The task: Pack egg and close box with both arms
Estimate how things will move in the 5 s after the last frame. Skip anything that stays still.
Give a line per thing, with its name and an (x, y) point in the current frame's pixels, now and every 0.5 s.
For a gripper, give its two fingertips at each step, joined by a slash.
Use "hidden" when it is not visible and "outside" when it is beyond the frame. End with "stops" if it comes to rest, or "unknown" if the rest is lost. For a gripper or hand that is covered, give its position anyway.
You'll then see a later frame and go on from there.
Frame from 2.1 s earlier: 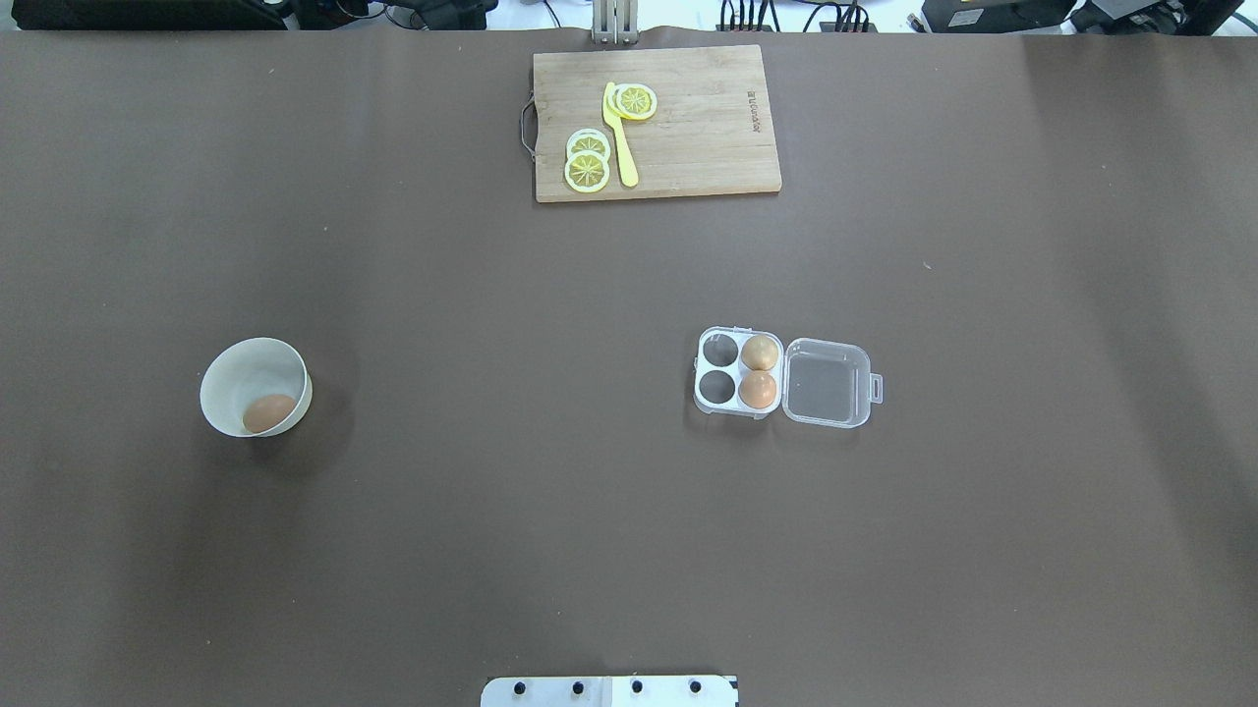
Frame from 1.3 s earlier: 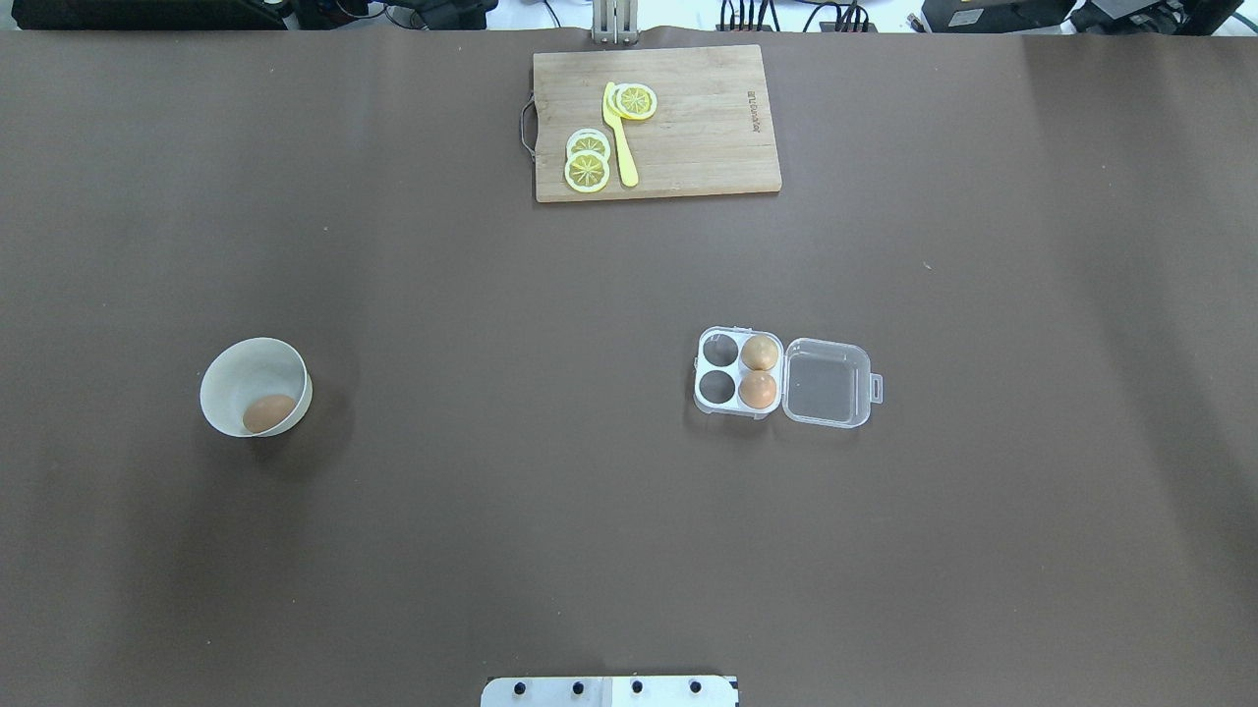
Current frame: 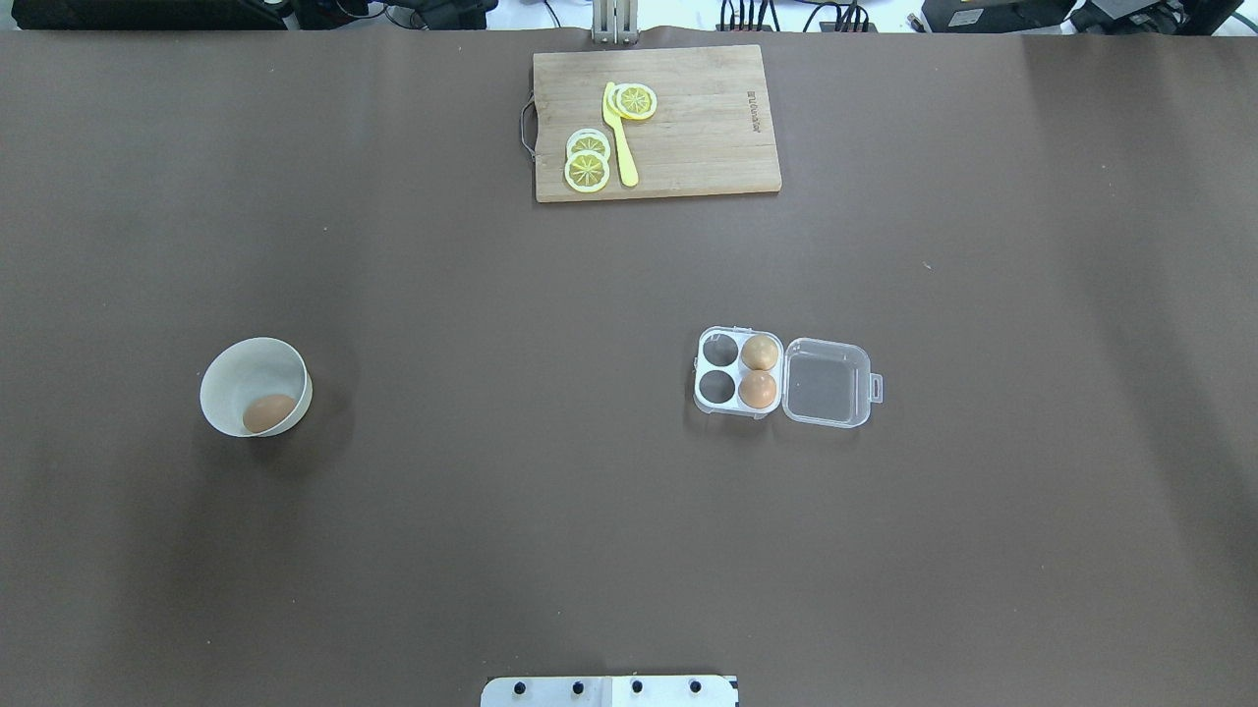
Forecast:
robot's left gripper: outside outside outside outside outside outside outside/(25, 224) (10, 279)/(92, 253) (91, 317)/(167, 288) (158, 351)/(218, 331) (208, 376)/(259, 363)
robot's right gripper: outside outside outside outside outside outside outside (1144, 236)/(1231, 242) (1045, 249)/(1132, 258) (1017, 253)/(1104, 262) (994, 255)/(1081, 264)

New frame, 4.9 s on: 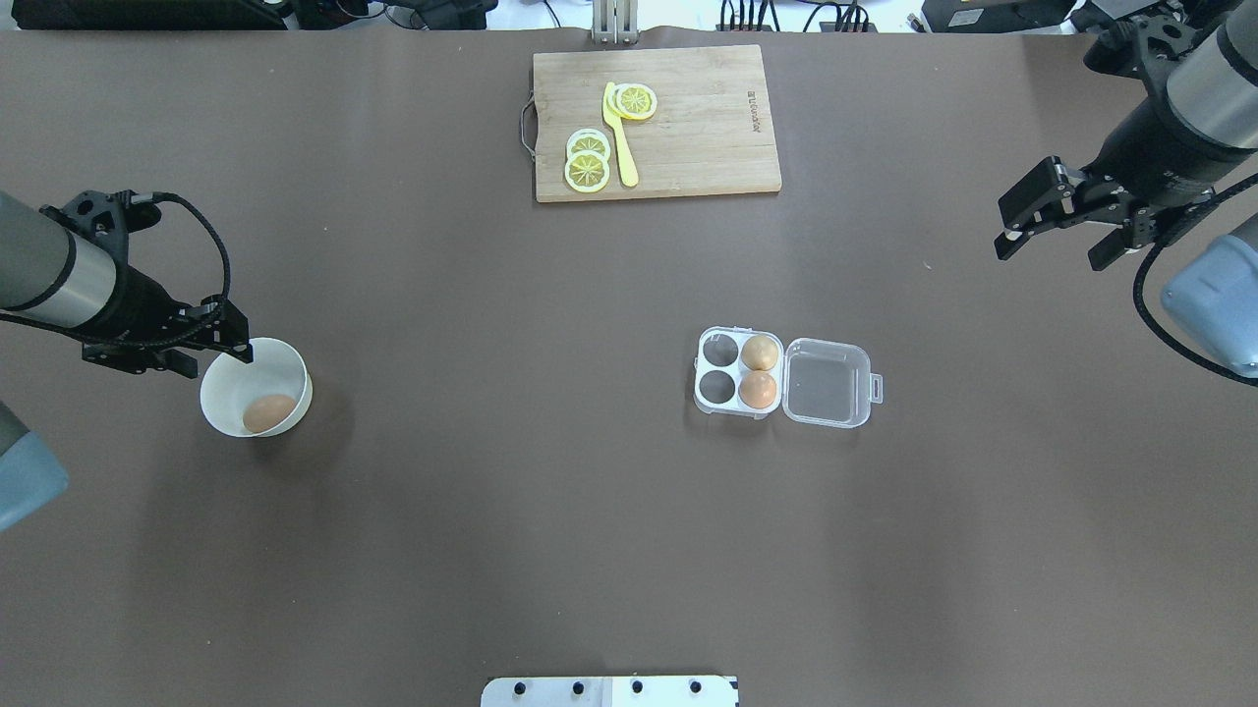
robot's left gripper: (201, 370)/(252, 357) (215, 386)/(267, 373) (221, 393)/(274, 382) (223, 396)/(275, 384) (232, 404)/(284, 393) (244, 407)/(300, 392) (247, 409)/(303, 392) (239, 413)/(295, 396) (243, 416)/(301, 396) (250, 427)/(309, 407) (253, 430)/(309, 410)
robot's right gripper: (1000, 255)/(1087, 264) (986, 255)/(1073, 265) (983, 253)/(1070, 263) (981, 253)/(1069, 263) (981, 252)/(1068, 261) stops

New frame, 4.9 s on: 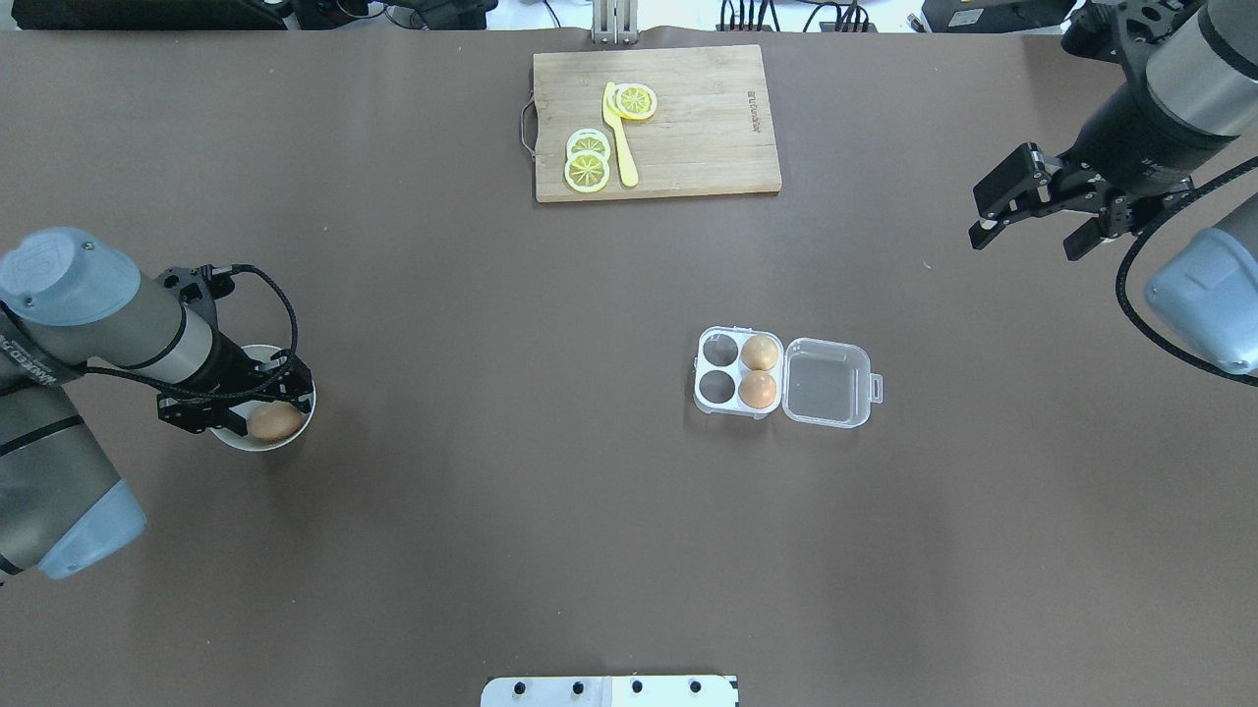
brown egg: (277, 420) (274, 419) (269, 413) (261, 401) (271, 361) (332, 316) (407, 291) (509, 304) (623, 339) (705, 347) (725, 347)
robot's left gripper: (252, 430)/(310, 410) (257, 429)/(306, 412) (256, 429)/(304, 412) (243, 412)/(292, 395) (227, 376)/(275, 356) (276, 336)/(324, 312) (393, 302)/(439, 271) (494, 319)/(535, 285) (607, 357)/(643, 320) (714, 362)/(749, 324) (711, 358)/(743, 322)

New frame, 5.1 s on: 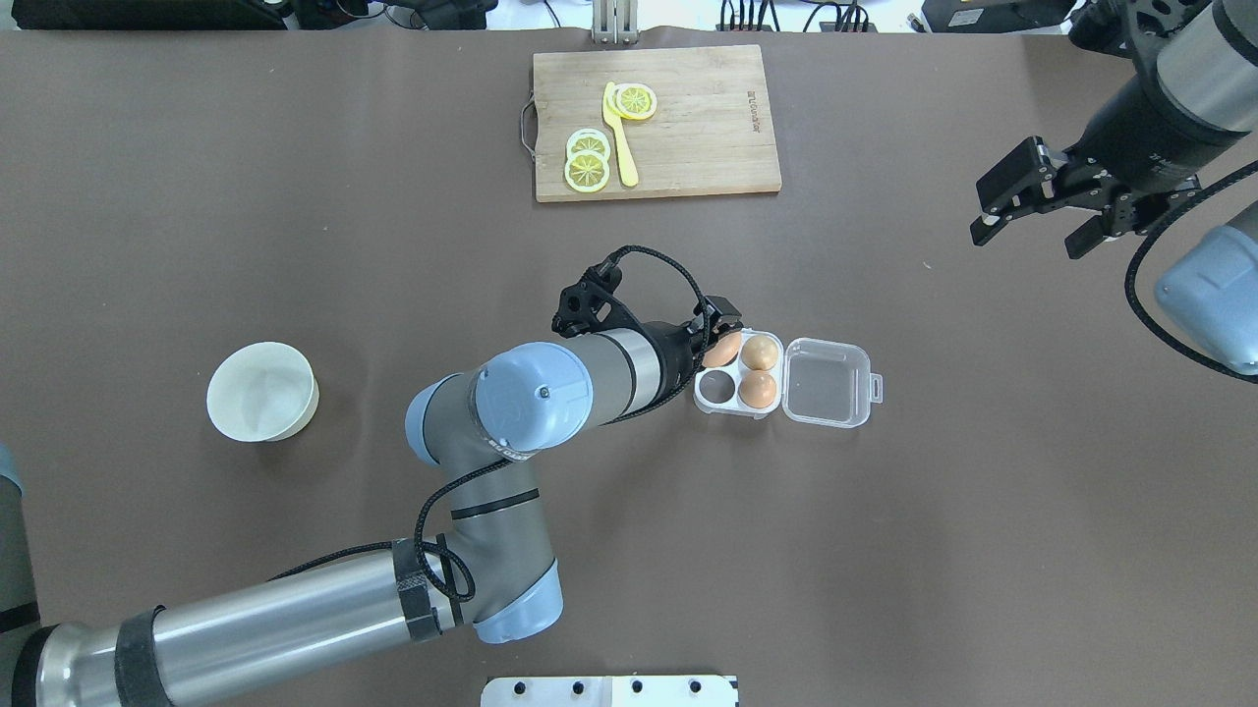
robot's left gripper: (706, 361)/(738, 325) (699, 372)/(731, 337) (704, 375)/(736, 340) (705, 374)/(739, 336) (695, 379)/(741, 326) (699, 373)/(744, 320) (705, 329)/(725, 304) (684, 266)/(684, 266) (641, 255)/(641, 255) (593, 237)/(593, 237) (570, 226)/(570, 226)
robot's right gripper: (976, 240)/(1064, 252) (976, 240)/(1064, 251) (977, 239)/(1064, 251) (977, 239)/(1064, 250) (977, 239)/(1064, 250) (977, 240)/(1065, 251) (976, 241)/(1064, 252) (959, 229)/(1046, 240) (874, 179)/(952, 195) (762, 185)/(833, 207) (736, 238)/(747, 241)

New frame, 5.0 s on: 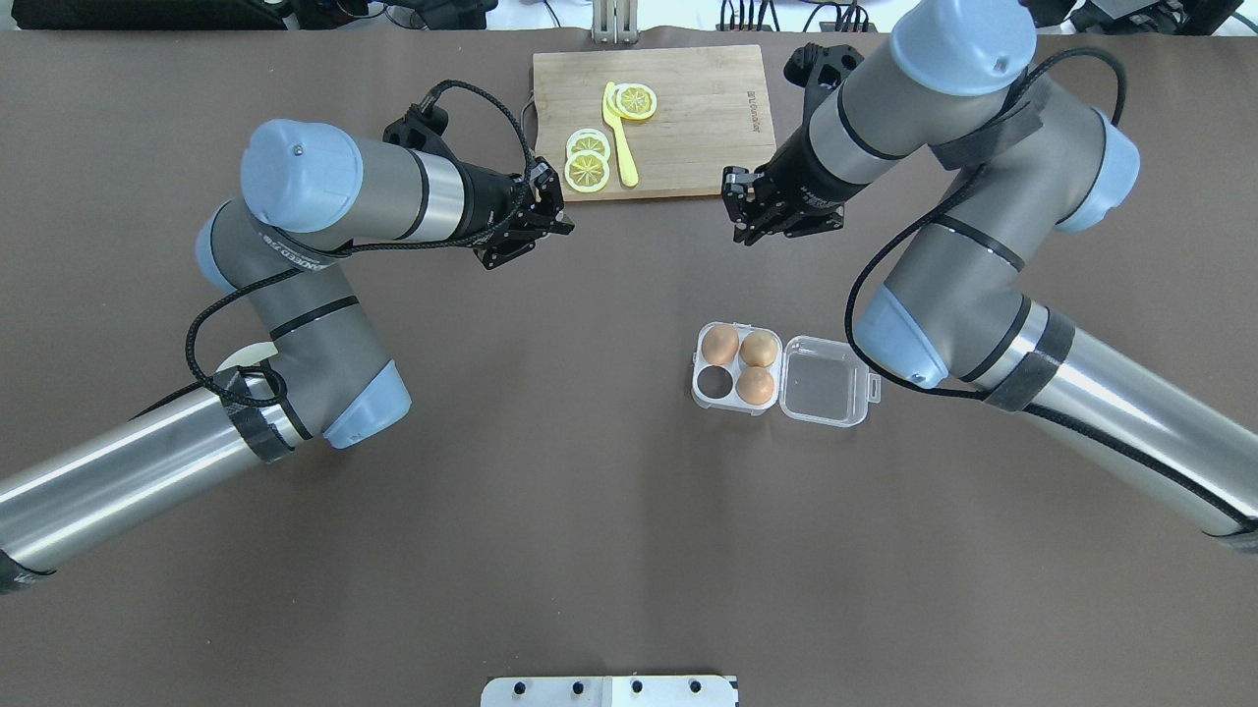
robot's left gripper: (570, 226)/(570, 226) (567, 225)/(567, 225) (566, 226)/(566, 226) (566, 227)/(566, 227) (566, 227)/(566, 227) (565, 227)/(565, 227) (565, 228)/(565, 228) (565, 229)/(565, 229) (565, 232)/(565, 232) (581, 241)/(581, 241) (605, 274)/(605, 274)
robot's right gripper: (736, 238)/(747, 241) (724, 292)/(724, 292) (736, 295)/(736, 295) (737, 309)/(737, 309) (734, 322)/(734, 322) (732, 326)/(732, 326) (734, 307)/(734, 307) (760, 258)/(760, 258) (850, 255)/(850, 255) (912, 299)/(912, 299) (913, 315)/(919, 315)

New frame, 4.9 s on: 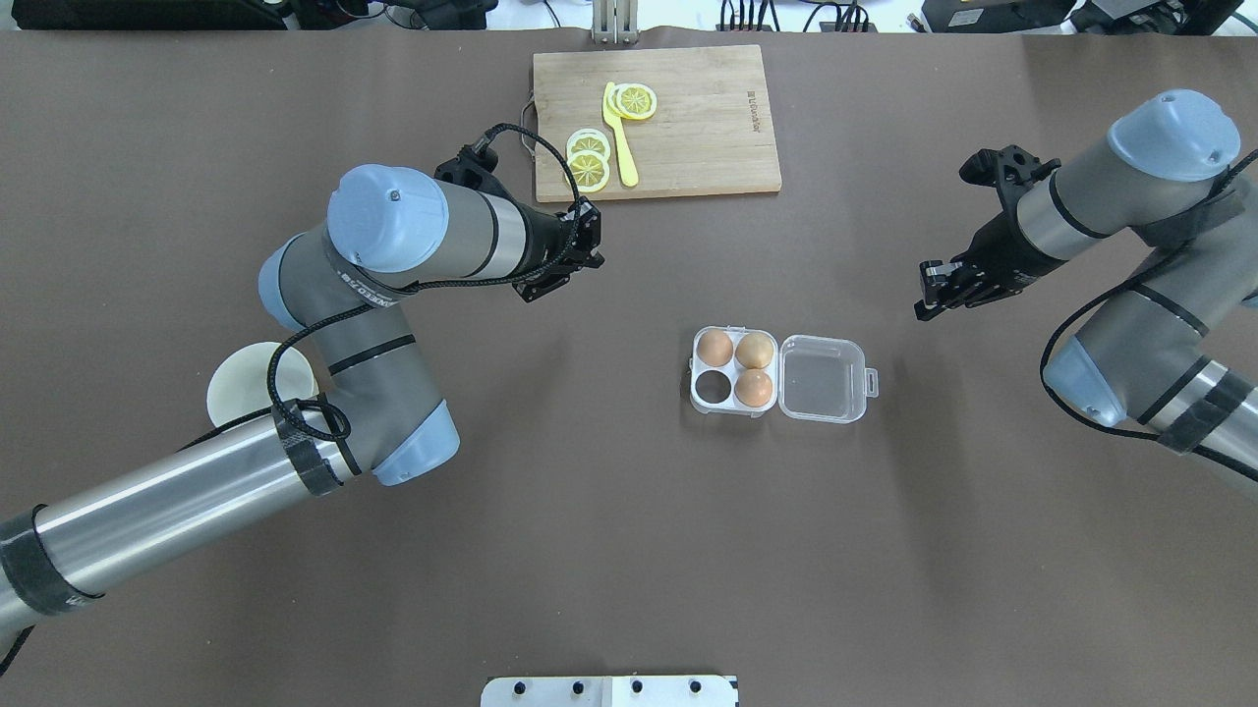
robot's left gripper: (600, 262)/(600, 262) (615, 320)/(628, 306) (657, 363)/(657, 363) (666, 353)/(666, 353) stops
robot's right gripper: (919, 314)/(920, 314) (893, 312)/(928, 315) (884, 307)/(943, 313) (883, 307)/(942, 312) (876, 314)/(936, 323) (870, 341)/(923, 350) (883, 372)/(906, 374) (872, 376)/(894, 379) (861, 383)/(883, 387) stops

